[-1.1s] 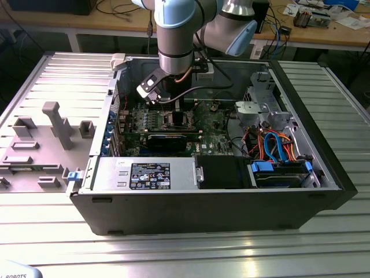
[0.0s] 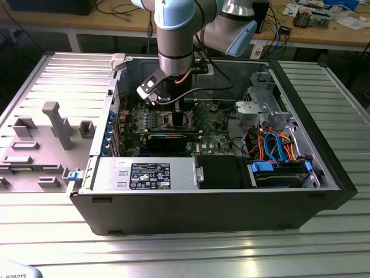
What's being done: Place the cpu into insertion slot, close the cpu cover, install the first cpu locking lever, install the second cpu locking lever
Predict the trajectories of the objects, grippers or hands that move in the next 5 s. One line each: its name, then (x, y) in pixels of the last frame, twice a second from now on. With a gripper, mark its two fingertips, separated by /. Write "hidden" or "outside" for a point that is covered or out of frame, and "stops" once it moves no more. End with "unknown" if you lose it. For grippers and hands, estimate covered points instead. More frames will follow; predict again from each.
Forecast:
gripper: (178, 128)/(177, 115) (178, 127)/(177, 115) (178, 126)/(177, 114) (178, 125)/(177, 112) (178, 124)/(177, 111) (178, 124)/(177, 111) (178, 123)/(177, 111) (178, 121)/(178, 115) (178, 118)/(178, 117) stops

